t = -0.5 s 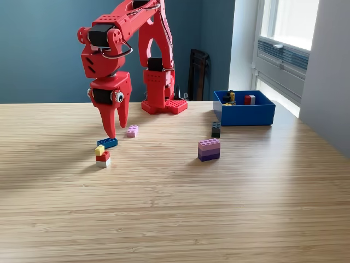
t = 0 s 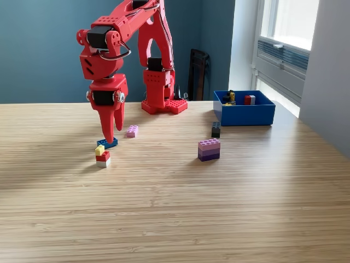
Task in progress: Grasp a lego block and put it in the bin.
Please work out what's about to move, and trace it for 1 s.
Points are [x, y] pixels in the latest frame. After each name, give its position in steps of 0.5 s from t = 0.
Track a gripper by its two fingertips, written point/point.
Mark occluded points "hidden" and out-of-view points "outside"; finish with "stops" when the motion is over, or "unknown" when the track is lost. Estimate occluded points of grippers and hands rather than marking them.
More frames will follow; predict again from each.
gripper: [119, 134]/[112, 143] [119, 139]/[113, 148] [109, 144]/[106, 151]

